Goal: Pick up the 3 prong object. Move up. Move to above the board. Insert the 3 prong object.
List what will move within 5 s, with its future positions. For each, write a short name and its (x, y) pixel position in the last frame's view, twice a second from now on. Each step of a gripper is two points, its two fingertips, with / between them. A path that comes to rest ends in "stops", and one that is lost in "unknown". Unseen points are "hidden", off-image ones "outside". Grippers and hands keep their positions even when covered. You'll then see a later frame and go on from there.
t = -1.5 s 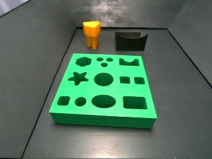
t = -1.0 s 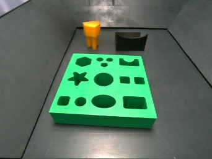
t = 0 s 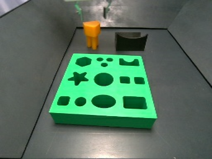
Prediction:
orange three-prong peg: (92, 34) (92, 34) (91, 34) (90, 34) (89, 34) (87, 35) (87, 27) (85, 15) (82, 3) hidden hidden
gripper: (104, 19)/(84, 21) (100, 23)/(80, 24) (100, 28)/(80, 30) (95, 34)/(87, 35) (95, 35)/(86, 35) (93, 35)/(84, 35) (92, 27)/(83, 28) (90, 15)/(81, 15) outside outside outside

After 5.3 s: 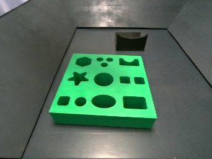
orange three-prong peg: hidden hidden hidden hidden (85, 3) (86, 10) (95, 19) (102, 29) (103, 34) (103, 37) (101, 39)
gripper: outside outside outside outside outside (96, 10)/(83, 8) (104, 22)/(91, 21) (110, 31)/(98, 30) (112, 37)/(100, 36) (111, 44)/(99, 43) (110, 45)/(98, 44)

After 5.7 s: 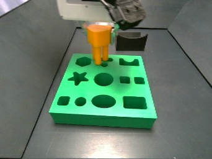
orange three-prong peg: (99, 42) (94, 43) (88, 44) (84, 37) (88, 37) (92, 36) (100, 36) (103, 37) (104, 39) (104, 41) (103, 44)
gripper: (107, 43)/(95, 43) (103, 44)/(91, 43) (97, 45)/(85, 46) (93, 39)/(81, 40) (96, 37)/(83, 38) (100, 37)/(87, 38) (107, 36)/(95, 37) (112, 37)/(99, 38) (111, 39)/(99, 40) (110, 42)/(98, 43) (110, 44)/(98, 45)

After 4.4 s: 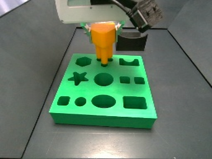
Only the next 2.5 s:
orange three-prong peg: (104, 40) (103, 43) (105, 46) (109, 51) (110, 57) (110, 57)
green board with shaped holes: (104, 92) (104, 92) (105, 92) (110, 91) stops
gripper: (111, 41)/(98, 42) (110, 44)/(98, 45) (112, 45)/(100, 46) (116, 53)/(104, 53) (116, 58)/(104, 58) (116, 58)/(104, 58)

